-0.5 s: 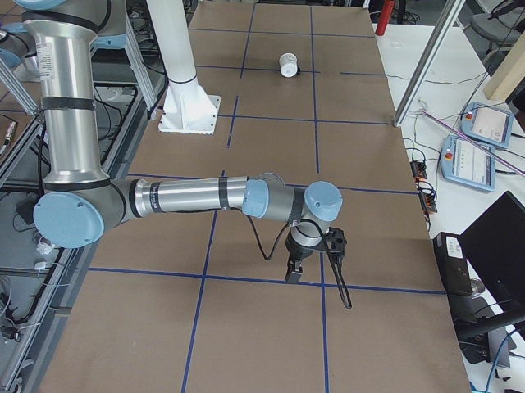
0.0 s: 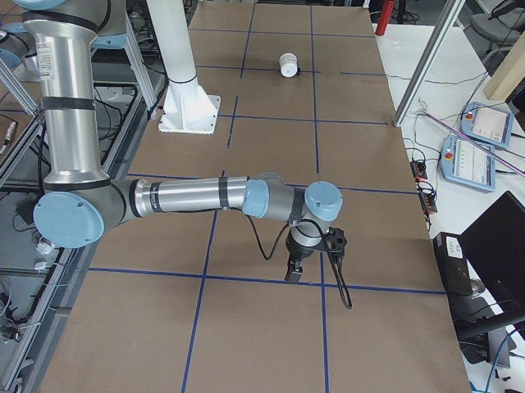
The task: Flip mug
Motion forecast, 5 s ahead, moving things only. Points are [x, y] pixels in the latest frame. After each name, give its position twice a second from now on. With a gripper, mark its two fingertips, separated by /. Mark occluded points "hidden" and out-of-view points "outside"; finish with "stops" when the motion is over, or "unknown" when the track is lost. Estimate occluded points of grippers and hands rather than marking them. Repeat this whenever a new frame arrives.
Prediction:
white mug: [289, 65] [289, 65] [289, 65] [289, 65] [289, 65] [289, 65] [292, 65] [295, 66] [297, 70] [298, 79] [295, 91]
right gripper: outside outside outside [290, 32]/[286, 32] [292, 44]/[289, 45] [295, 56]/[292, 57] [297, 58]/[294, 58] [298, 59]/[296, 58] [300, 64]/[298, 63] [302, 75]/[300, 74] [300, 90]/[298, 87]

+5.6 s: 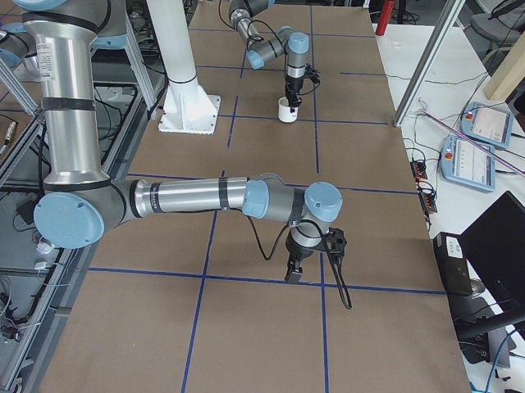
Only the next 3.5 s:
right gripper: [293, 111]/[292, 108] [300, 88]/[298, 85] [306, 67]/[304, 64] outside outside outside outside outside

